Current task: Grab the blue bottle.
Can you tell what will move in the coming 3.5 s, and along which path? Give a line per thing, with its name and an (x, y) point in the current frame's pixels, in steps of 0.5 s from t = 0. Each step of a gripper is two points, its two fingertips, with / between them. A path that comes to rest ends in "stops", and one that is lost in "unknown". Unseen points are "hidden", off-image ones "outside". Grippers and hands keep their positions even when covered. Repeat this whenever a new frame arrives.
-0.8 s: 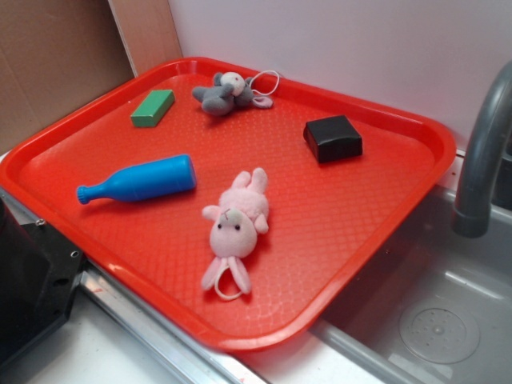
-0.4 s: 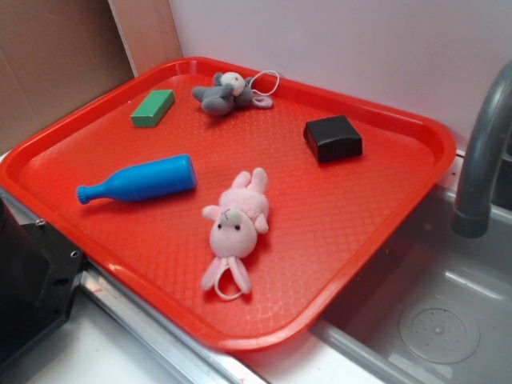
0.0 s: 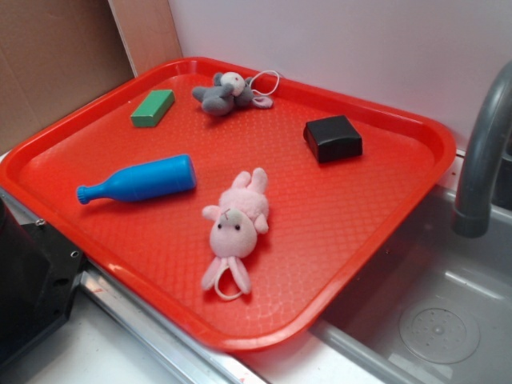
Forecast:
blue plastic bottle: (144, 180) (144, 180) (144, 180) (144, 180) (144, 180) (124, 144) (91, 84) (58, 25)
black robot gripper: outside outside (63, 174)/(87, 116) (95, 190)/(109, 136) (127, 205)/(131, 156) (131, 172)/(118, 131) (117, 108)/(82, 75) (102, 43)/(46, 19)

